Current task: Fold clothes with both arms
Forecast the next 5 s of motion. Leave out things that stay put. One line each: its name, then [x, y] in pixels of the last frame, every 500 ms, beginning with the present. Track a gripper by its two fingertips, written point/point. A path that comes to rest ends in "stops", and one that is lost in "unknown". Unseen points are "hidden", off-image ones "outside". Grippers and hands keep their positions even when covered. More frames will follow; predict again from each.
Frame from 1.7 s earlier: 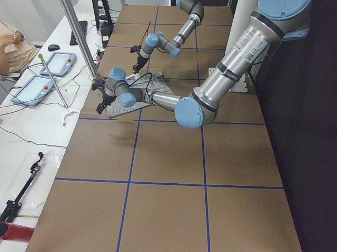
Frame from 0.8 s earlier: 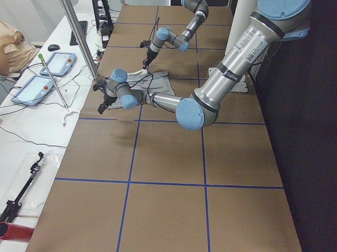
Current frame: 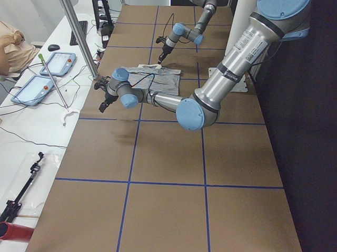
robot's right gripper: [159, 64]/[159, 64] [158, 64]/[158, 64] [158, 63]/[159, 63] [162, 62]/[164, 57] [173, 68]/[173, 60] [178, 70]/[177, 65] [178, 72]/[176, 68] [178, 72]/[177, 69] [178, 70]/[177, 69] [179, 71]/[178, 69] [180, 72]/[179, 70]

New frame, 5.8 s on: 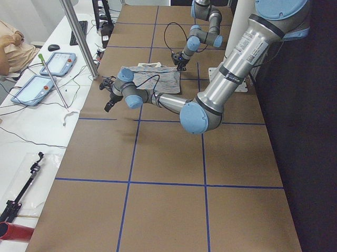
robot's right gripper: [178, 71]/[178, 69] [177, 67]/[177, 67] [180, 63]/[180, 63] [178, 64]/[176, 60] [167, 66]/[166, 58] [166, 67]/[165, 62] [167, 68]/[166, 63] [165, 63]/[164, 60] [165, 61]/[164, 56] [163, 65]/[162, 60] [164, 68]/[163, 63]

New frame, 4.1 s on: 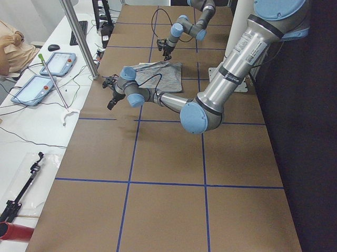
robot's right gripper: [165, 61]/[164, 56] [163, 66]/[162, 61] [164, 68]/[163, 63] [163, 66]/[162, 61] [162, 60]/[161, 56] [161, 63]/[160, 59] [163, 68]/[162, 64] [164, 67]/[163, 64] [165, 67]/[164, 64] [164, 65]/[164, 64] [164, 63]/[164, 63]

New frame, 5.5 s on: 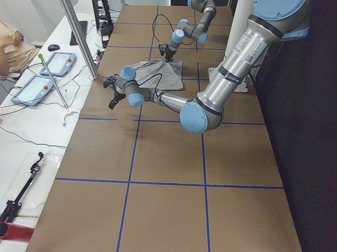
robot's left gripper: [112, 109]/[120, 100] [112, 108]/[120, 100] [114, 107]/[122, 98] [116, 107]/[124, 98] [116, 107]/[124, 98] [116, 106]/[124, 97] [116, 104]/[124, 95] [116, 102]/[124, 93] [116, 99]/[124, 91] stops
robot's right gripper: [167, 62]/[166, 59] [161, 63]/[159, 54] [152, 65]/[151, 55] [150, 67]/[148, 57] [148, 65]/[146, 55] [143, 59]/[142, 49] [142, 54]/[140, 45] [138, 59]/[138, 50] [140, 65]/[140, 56] [139, 62]/[138, 53] [134, 54]/[133, 44]

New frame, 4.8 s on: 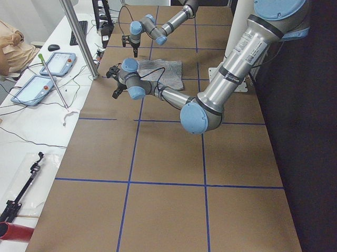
robot's left gripper: [116, 98]/[124, 89] [117, 96]/[125, 87] [132, 89]/[137, 79] [155, 83]/[158, 72] [170, 81]/[169, 70] [173, 82]/[171, 75] [174, 86]/[171, 79] [175, 89]/[172, 82] [178, 90]/[176, 83] [181, 89]/[179, 82] [181, 90]/[179, 83]
robot's right gripper: [136, 58]/[135, 49] [133, 52]/[132, 43] [141, 48]/[142, 41] [158, 44]/[160, 40] [163, 44]/[168, 44] stops

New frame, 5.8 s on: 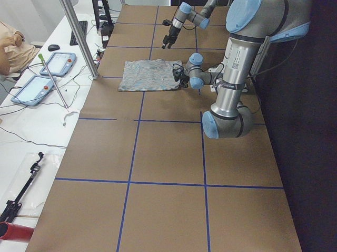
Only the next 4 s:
robot's right gripper: [163, 49]/[168, 49] [165, 60]/[170, 58] [168, 65]/[173, 62] [170, 69]/[175, 65] [172, 69]/[177, 65] [173, 70]/[177, 66] [173, 70]/[177, 66] [173, 69]/[176, 67] [174, 68]/[175, 68]

